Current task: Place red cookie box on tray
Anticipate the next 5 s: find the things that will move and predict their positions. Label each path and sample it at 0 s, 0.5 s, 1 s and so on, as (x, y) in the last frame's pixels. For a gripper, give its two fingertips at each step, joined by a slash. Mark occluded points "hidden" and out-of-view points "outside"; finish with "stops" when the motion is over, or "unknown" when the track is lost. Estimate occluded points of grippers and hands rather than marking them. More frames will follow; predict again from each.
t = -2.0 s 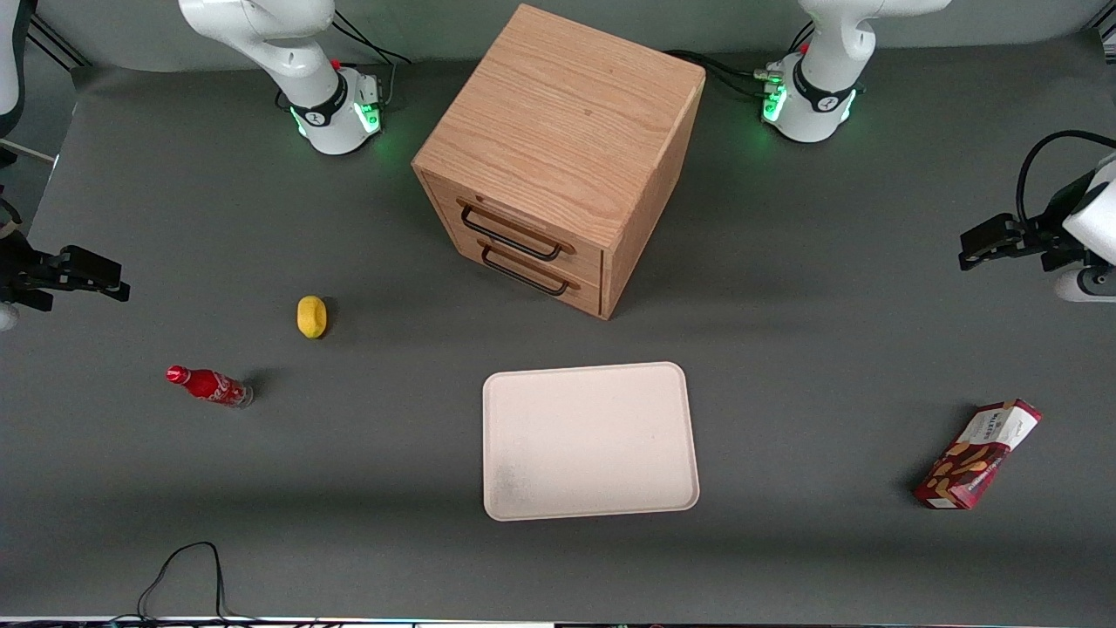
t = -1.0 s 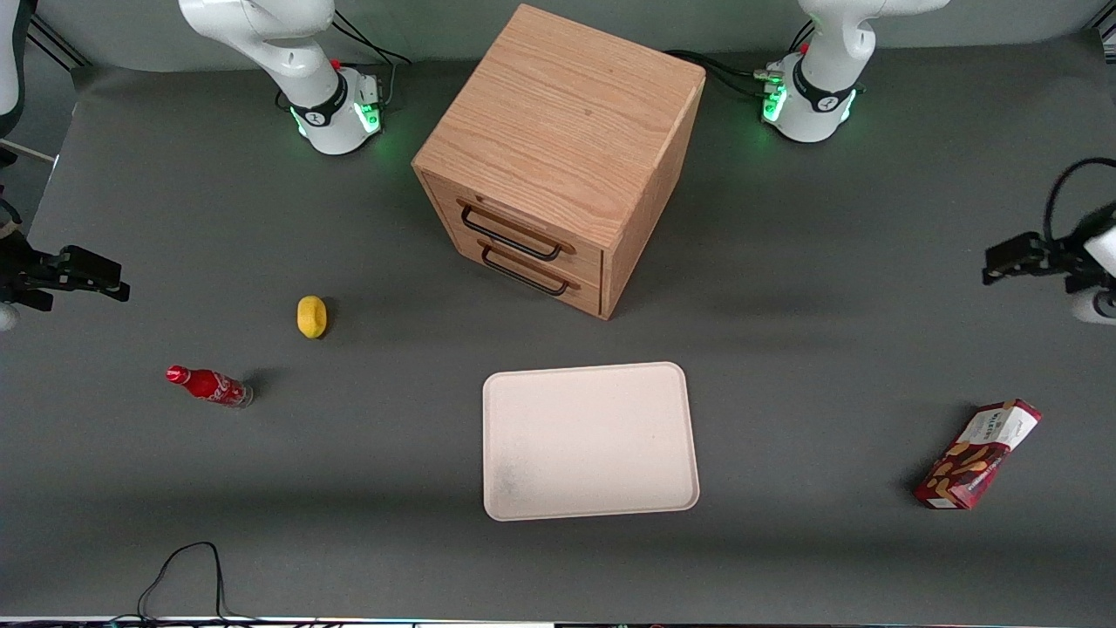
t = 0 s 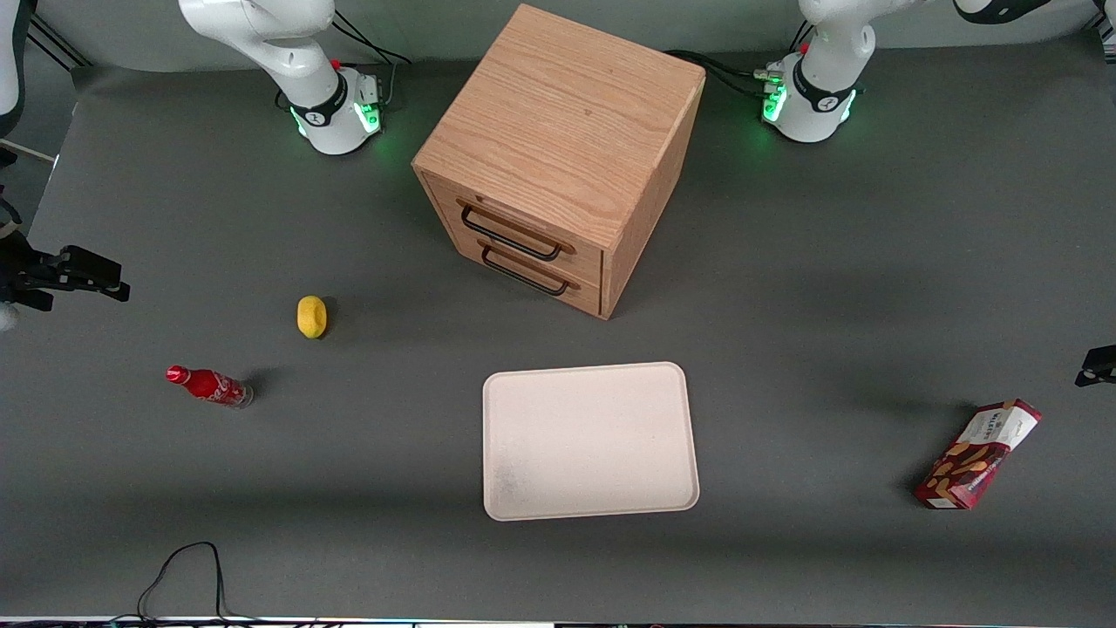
red cookie box: (980, 454) (980, 454) (980, 454) (980, 454) (980, 454) (980, 455) (1002, 445) (1043, 425) (1069, 406) (1072, 386) (1075, 367)
gripper: (1082, 380)/outside (1025, 387)/(1084, 422) (987, 411)/(1039, 443) (974, 429)/(1027, 460) (961, 440)/(1013, 470) (969, 447)/(998, 464) (981, 452)/(983, 453) (1027, 433)/(1029, 434) (1094, 395)/(1097, 395) outside outside

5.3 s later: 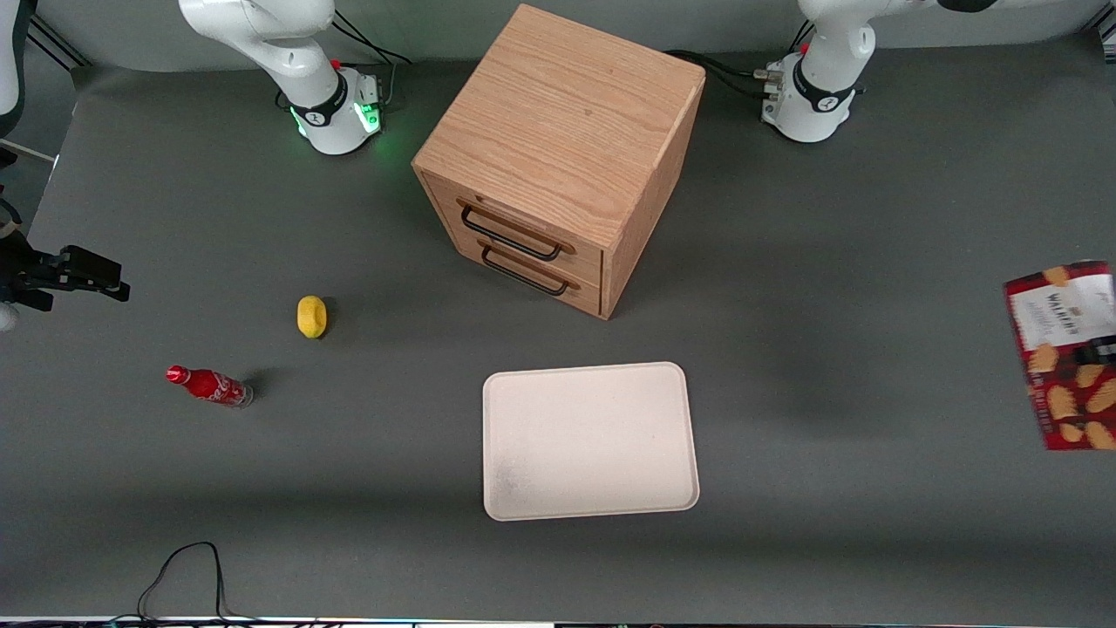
red cookie box: (1078, 354) (879, 376) (753, 380) (699, 394) (686, 419) (676, 424) stops
gripper: (1083, 355)/(1085, 354) (867, 378)/(870, 378) (728, 376)/(731, 375) (698, 392)/(700, 392) (682, 421)/(684, 421) (669, 420)/(671, 420) (669, 424)/(671, 424) (658, 427)/(686, 423) (709, 360)/(772, 347) (843, 297)/(917, 291) (933, 299)/(1005, 299)

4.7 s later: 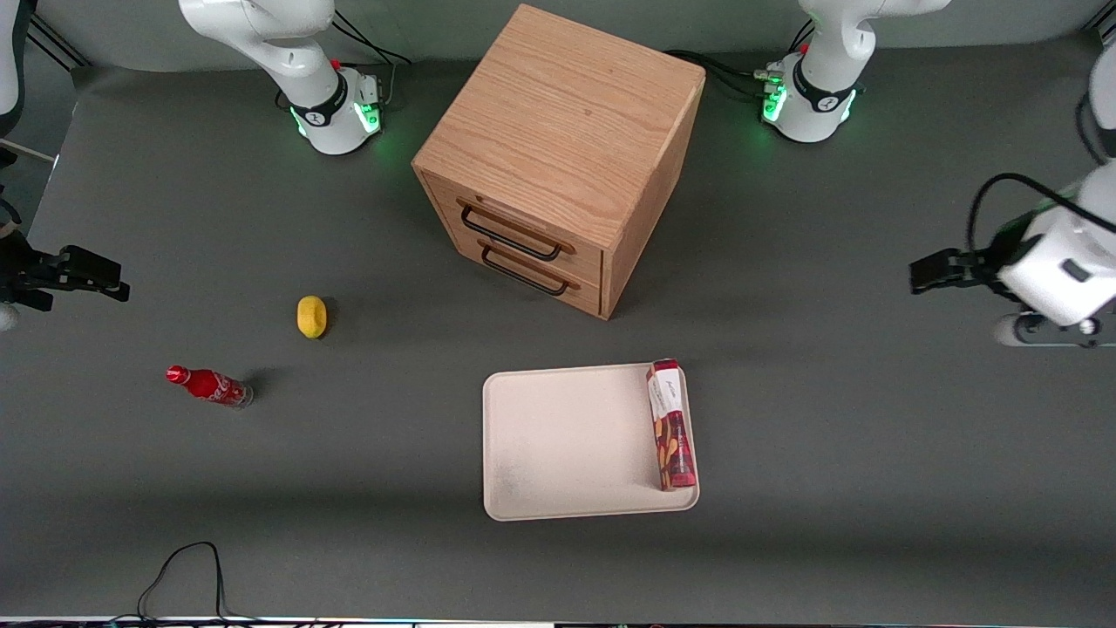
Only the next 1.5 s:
gripper: (917, 286)/(992, 285) (926, 293)/(996, 293) (942, 283)/(1016, 282) (945, 281)/(1020, 279)

